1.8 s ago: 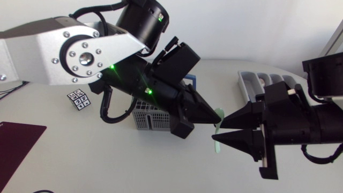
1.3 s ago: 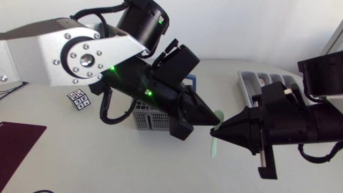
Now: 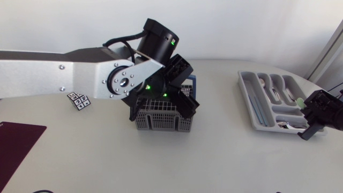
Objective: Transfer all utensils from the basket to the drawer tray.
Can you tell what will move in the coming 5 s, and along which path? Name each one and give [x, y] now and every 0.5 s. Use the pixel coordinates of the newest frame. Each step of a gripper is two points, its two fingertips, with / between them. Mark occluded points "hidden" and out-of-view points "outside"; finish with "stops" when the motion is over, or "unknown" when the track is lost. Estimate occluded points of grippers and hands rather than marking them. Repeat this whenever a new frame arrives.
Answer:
light green plastic spoon: [309, 112] [301, 120] [294, 127] [294, 128] [294, 127] [293, 127] hidden hidden hidden hidden [295, 127]
robot's left gripper: [179, 85]/[197, 104] [178, 89]/[195, 108] [177, 89]/[194, 108] [179, 90]/[194, 108] [184, 93]/[193, 105] [186, 92]/[193, 101] [188, 95]/[191, 98] [190, 94]/[190, 94] [193, 87]/[193, 87] [191, 70]/[191, 70] [190, 65]/[190, 65]
robot's right gripper: [300, 112]/[300, 112] [303, 120]/[303, 120] [297, 131]/[306, 122] [298, 129]/[315, 116] [290, 125]/[308, 110] [286, 123]/[302, 109] [282, 124]/[298, 110] [281, 126]/[297, 111] [278, 125]/[295, 110] [265, 122]/[283, 107] [227, 111]/[245, 94]

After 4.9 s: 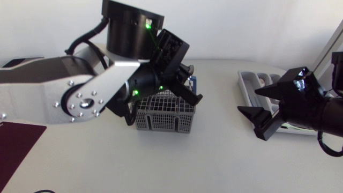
small metal spoon: [190, 81] [194, 85] [198, 89] [199, 91] [211, 97] [257, 105] [291, 115] [305, 121] [299, 124] stops
robot's left gripper: [190, 68]/[190, 68] [191, 70]/[191, 70] [194, 70]/[194, 70] [194, 71]/[194, 71] [176, 60]/[199, 69] [132, 34]/[158, 38] [115, 51]/[141, 58] [107, 56]/[133, 64] [105, 66]/[130, 75] [93, 72]/[119, 82] [76, 77]/[104, 90]
robot's right gripper: [236, 110]/[254, 93] [200, 100]/[214, 87] [191, 94]/[200, 86] [193, 91]/[195, 90] [200, 98]/[200, 97] [256, 107]/[256, 107] [295, 118]/[295, 118] [300, 120]/[300, 120] [299, 123]/[300, 118] [300, 119]/[306, 106] [276, 111]/[290, 94]

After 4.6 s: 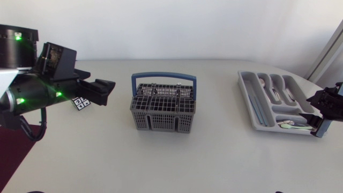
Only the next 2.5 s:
robot's left gripper: [90, 73]/[116, 84] [75, 81]/[103, 93] [57, 88]/[88, 100] [46, 103]/[78, 110] [45, 117]/[75, 120] [43, 117]/[72, 119]
robot's right gripper: [297, 116]/[305, 102] [272, 110]/[289, 92] [265, 103]/[294, 87] [264, 111]/[296, 100] [268, 116]/[301, 111] [269, 120]/[300, 119]

